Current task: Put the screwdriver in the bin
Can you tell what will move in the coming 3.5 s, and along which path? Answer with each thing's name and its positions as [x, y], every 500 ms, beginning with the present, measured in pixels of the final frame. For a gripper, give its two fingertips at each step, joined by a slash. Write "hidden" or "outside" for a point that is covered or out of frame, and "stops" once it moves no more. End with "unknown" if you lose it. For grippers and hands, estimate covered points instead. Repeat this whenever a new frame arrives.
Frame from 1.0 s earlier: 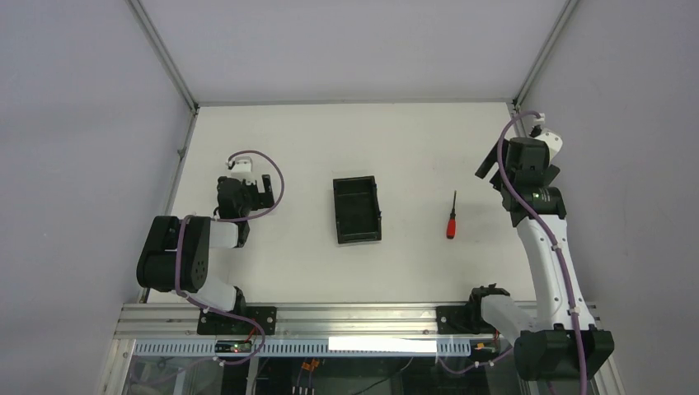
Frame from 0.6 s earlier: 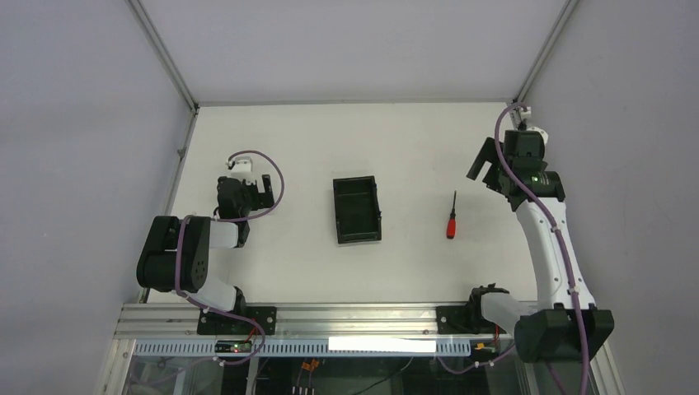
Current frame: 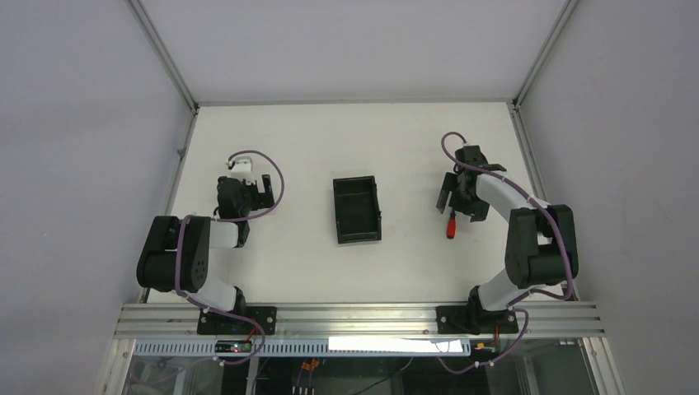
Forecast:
red-handled screwdriver: [452, 216] [450, 210] [445, 182] [376, 185] [358, 204] [360, 217] stops
right gripper: [440, 211]/[460, 215] [446, 209]/[452, 211] [442, 183]/[448, 185] [374, 190]/[380, 188] [355, 206]/[362, 203] [357, 208]/[374, 201] [404, 176]/[424, 177] [450, 179]/[469, 183]

